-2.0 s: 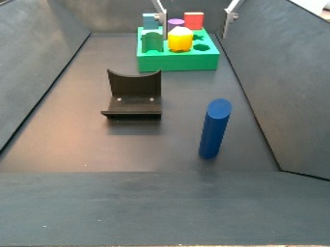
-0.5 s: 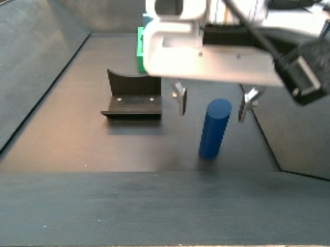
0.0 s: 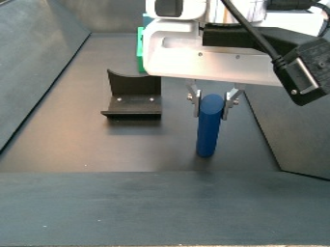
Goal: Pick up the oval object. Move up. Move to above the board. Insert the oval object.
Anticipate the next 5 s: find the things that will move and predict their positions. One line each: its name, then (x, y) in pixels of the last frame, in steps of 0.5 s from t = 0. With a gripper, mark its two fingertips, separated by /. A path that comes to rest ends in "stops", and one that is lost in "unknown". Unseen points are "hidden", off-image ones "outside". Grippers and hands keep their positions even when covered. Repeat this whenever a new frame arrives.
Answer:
dark blue oval peg: (209, 125) (210, 125) (208, 114) (213, 86) (220, 45) (225, 13) (215, 2) (200, 0) hidden hidden hidden
gripper: (199, 114)/(221, 117) (200, 113)/(223, 116) (196, 104)/(220, 106) (201, 72)/(227, 75) (208, 27)/(239, 31) outside outside outside outside outside outside

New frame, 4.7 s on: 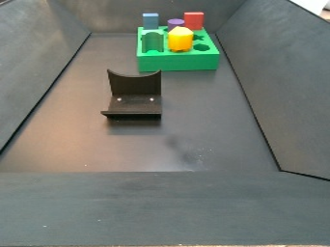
dark blue oval peg: hidden hidden (181, 0) (179, 1) (176, 4) (174, 9) (172, 12) stops
gripper: outside outside outside outside outside outside (167, 1)/(173, 4) (169, 3)/(174, 6) (175, 3)/(180, 5) (171, 3)/(175, 6) (170, 4)/(175, 6)

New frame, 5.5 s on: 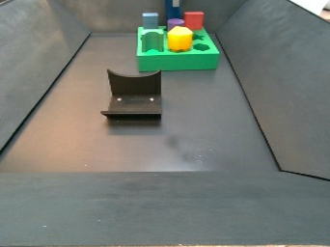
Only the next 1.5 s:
dark blue oval peg: (173, 13) (171, 15) (171, 17) (174, 23)
gripper: (170, 3)/(174, 5) (168, 4)/(172, 7) (165, 5)/(169, 8) (171, 13)/(175, 15)

